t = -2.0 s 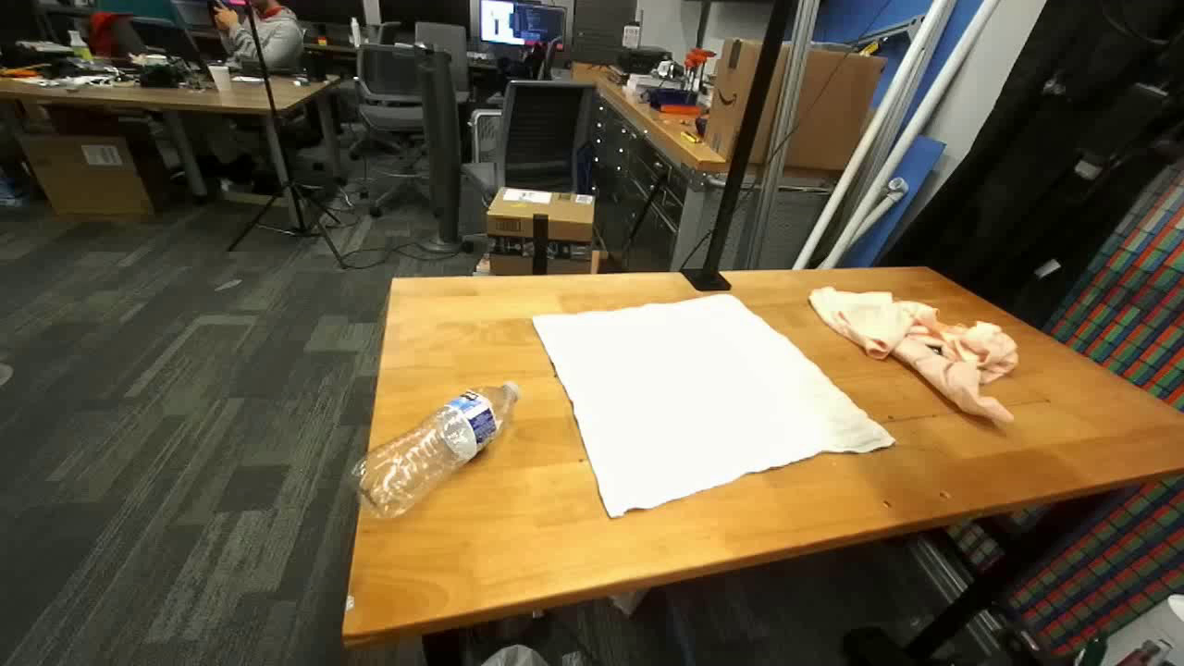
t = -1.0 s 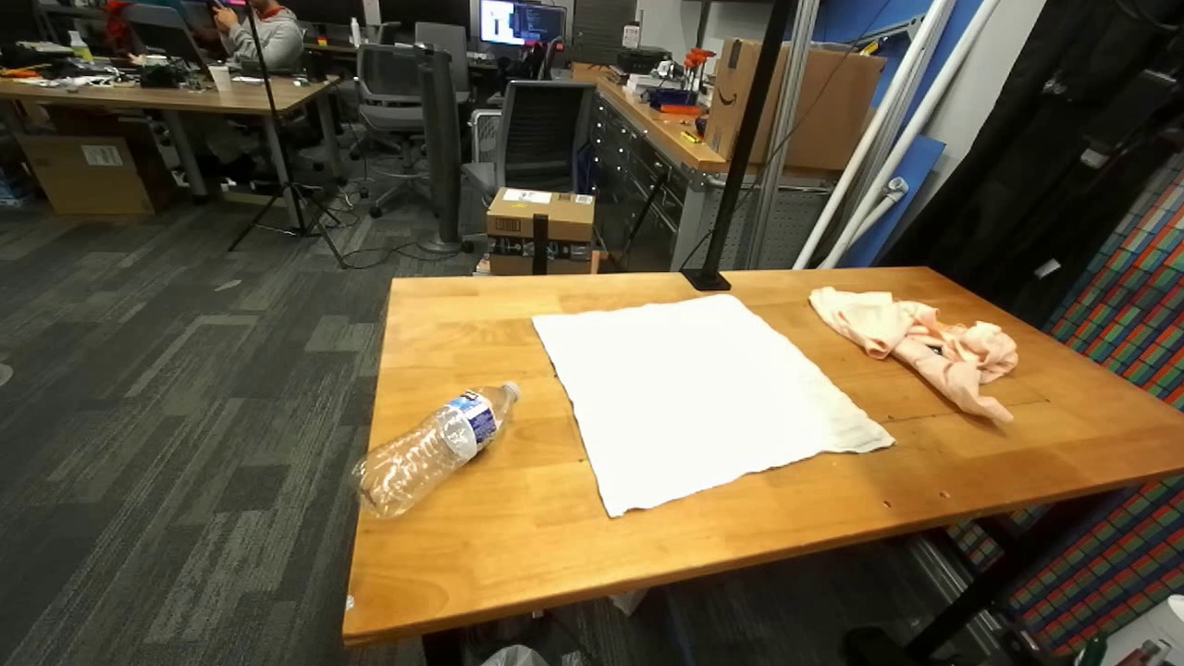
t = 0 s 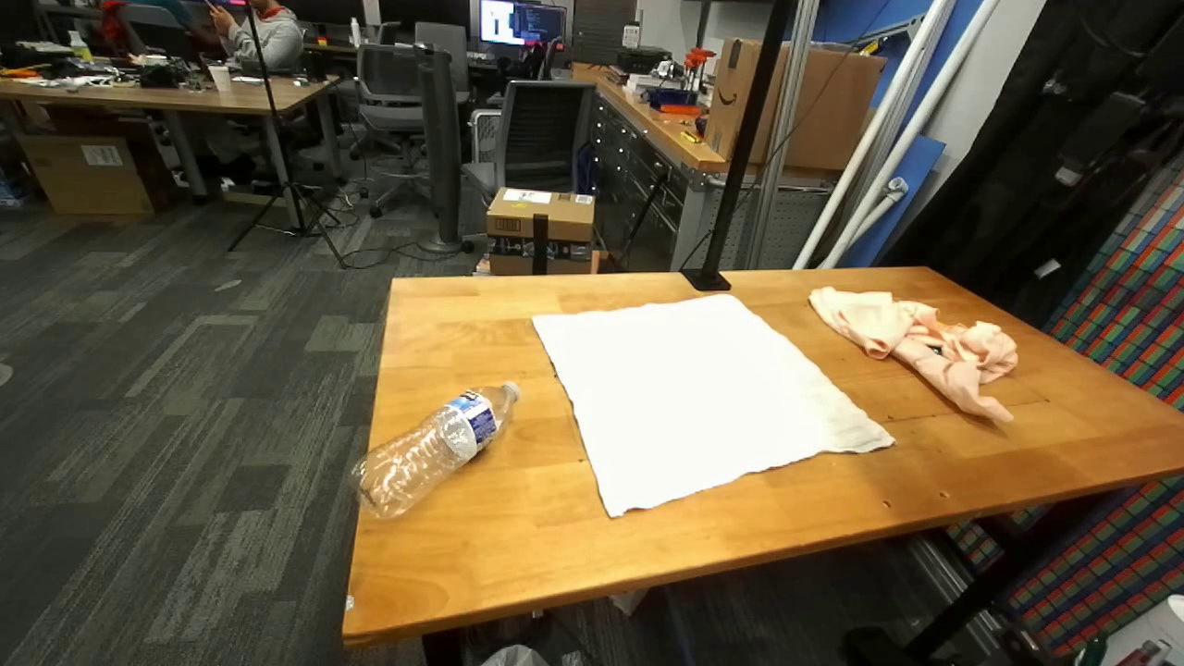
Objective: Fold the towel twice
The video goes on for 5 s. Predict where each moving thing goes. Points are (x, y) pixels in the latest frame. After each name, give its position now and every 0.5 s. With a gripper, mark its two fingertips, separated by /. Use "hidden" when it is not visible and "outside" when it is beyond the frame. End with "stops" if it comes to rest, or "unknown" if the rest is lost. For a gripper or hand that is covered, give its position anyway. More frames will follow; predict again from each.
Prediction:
gripper: (1102, 203)/(1055, 207) (1022, 211)/(983, 215) (904, 186)/(868, 198) (849, 166)/(813, 181) (831, 166)/(793, 176) (795, 186)/(759, 195) (762, 214)/(729, 222) (740, 241)/(709, 250) (752, 264)/(726, 275) (748, 285)/(724, 296) (746, 296)/(725, 309)

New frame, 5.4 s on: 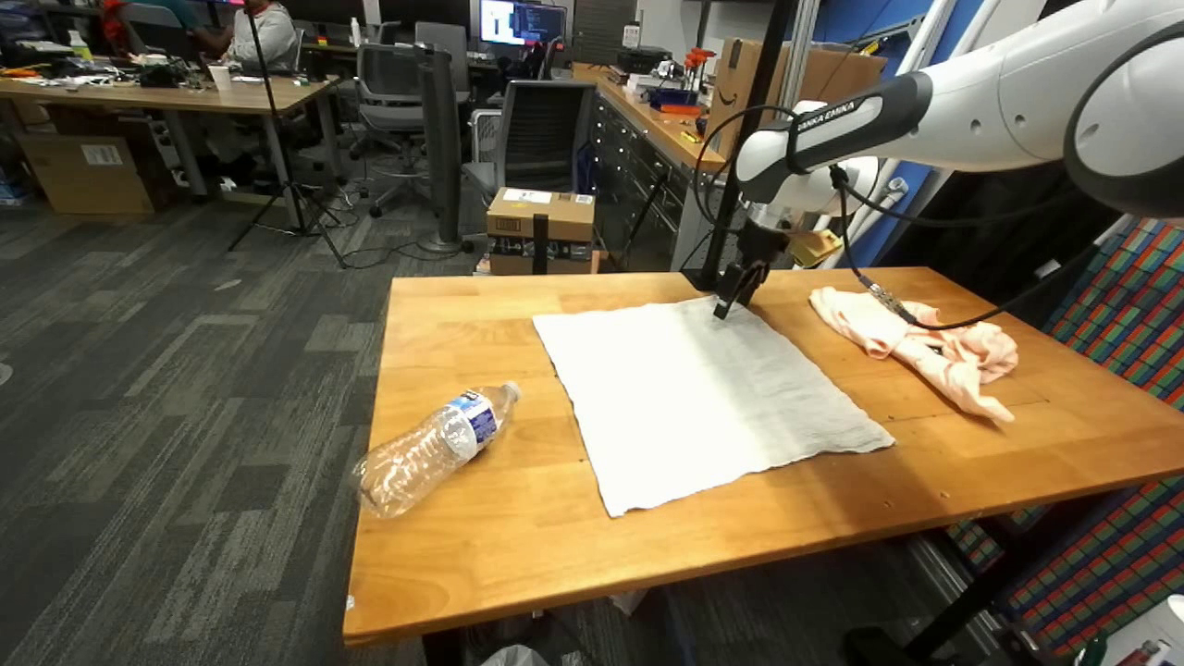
white towel: (696, 398) (696, 398) (696, 396) (697, 394) (697, 392) (709, 383) (709, 381) (703, 392) (694, 409) (695, 415) (698, 428)
gripper: (744, 306)/(723, 318) (743, 307)/(724, 320) (739, 310)/(732, 315) (730, 312)/(729, 312) (737, 291)/(736, 291) (761, 263)/(760, 264) (761, 263)/(760, 265) (756, 303)/(755, 305) (700, 343)/(700, 346) (693, 395)/(693, 398) (657, 445)/(657, 448)

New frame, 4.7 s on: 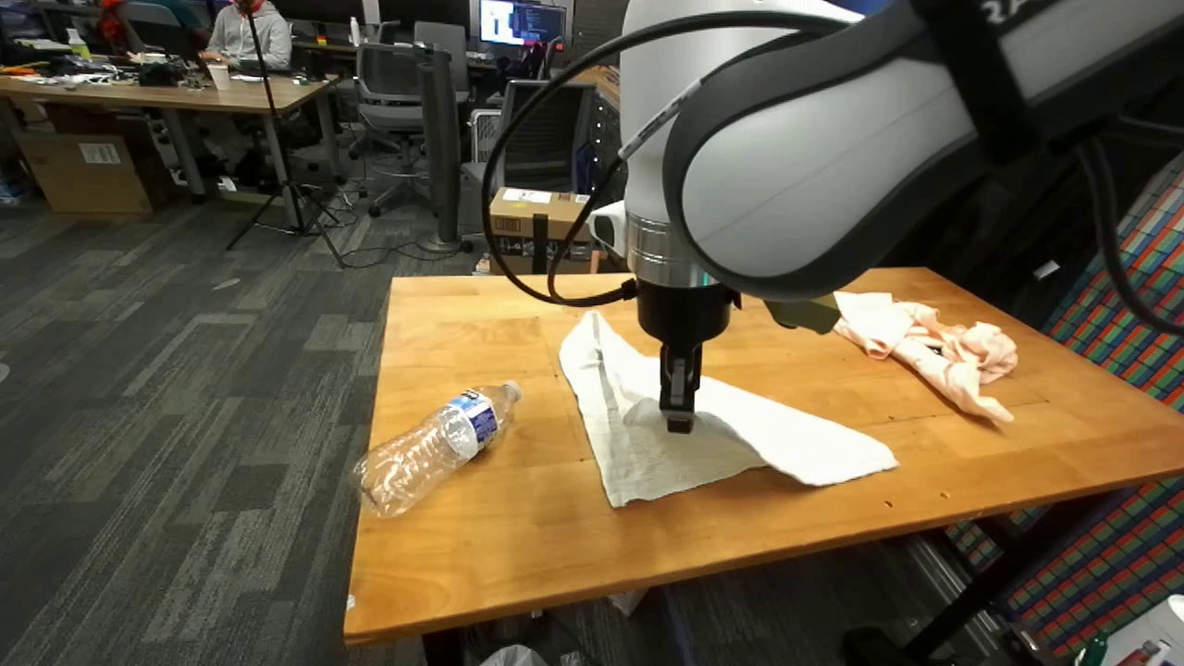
white towel: (696, 418) (700, 437) stops
gripper: (680, 422)/(680, 425) (644, 447)/(644, 452) (647, 411)/(654, 453) (700, 324)/(704, 374) (785, 300)/(781, 342) (850, 328)/(840, 364) (885, 382)/(870, 424) (880, 360)/(864, 406) (908, 369)/(890, 410) (914, 397)/(899, 436) (896, 404)/(884, 445)

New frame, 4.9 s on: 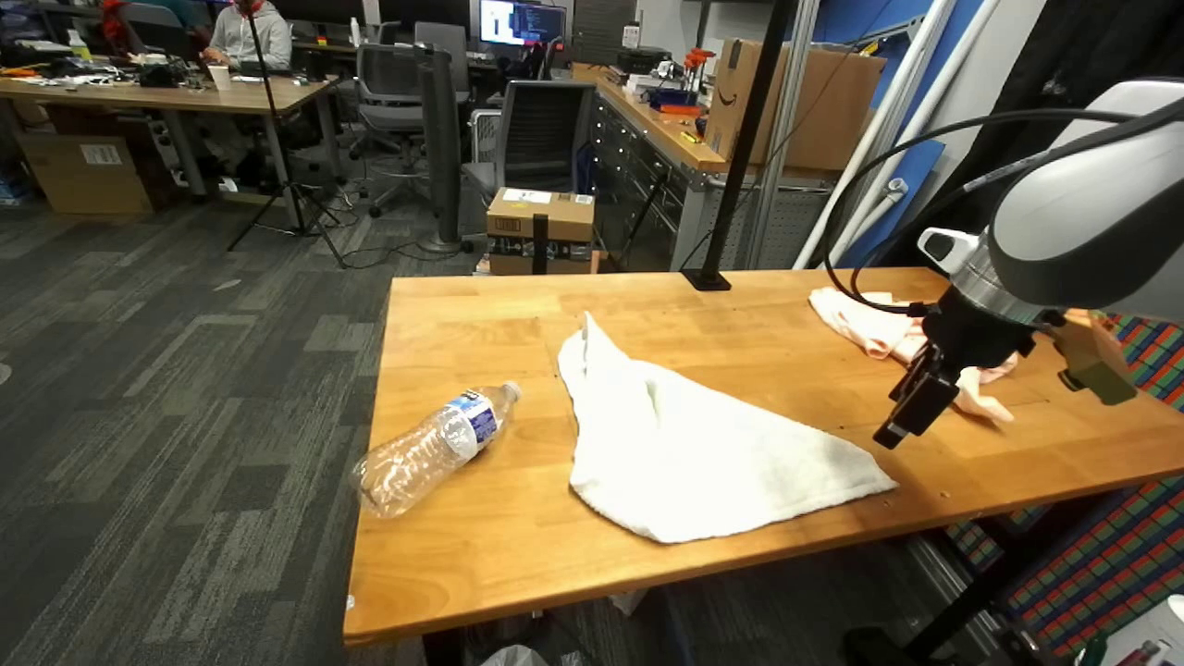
white towel: (699, 446) (699, 446) (699, 446) (699, 446) (699, 446) (701, 446) (698, 446) (695, 446) (690, 446) (677, 443) (651, 425)
gripper: (897, 401)/(885, 442) (900, 423)/(889, 463) (890, 454)/(884, 496) (865, 470)/(863, 516) (844, 454)/(850, 505) (849, 460)/(858, 513) (847, 478)/(851, 505) (849, 492)/(850, 493) (841, 479)/(841, 480) (791, 445)/(791, 446) (703, 371)/(703, 371)

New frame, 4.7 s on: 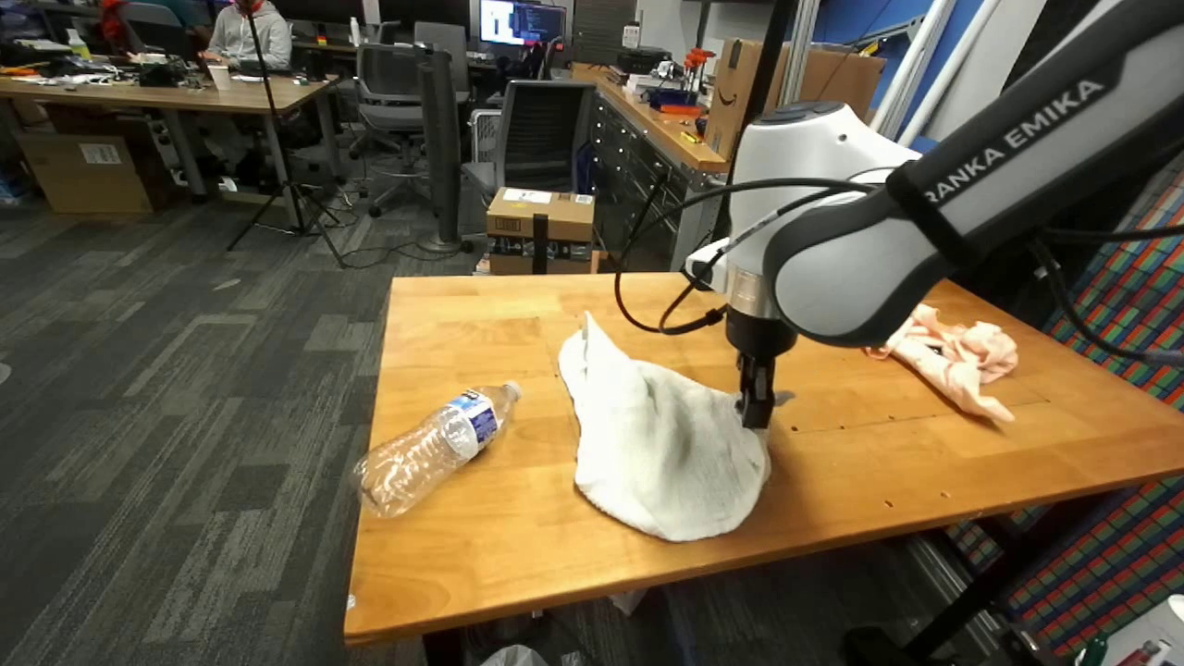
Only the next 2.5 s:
white towel: (664, 437) (640, 414) (628, 416) stops
gripper: (749, 416)/(750, 416) (673, 340)/(673, 341) (614, 329)/(613, 331) (595, 338)/(591, 359) (629, 303)/(620, 339) (686, 266)/(672, 301)

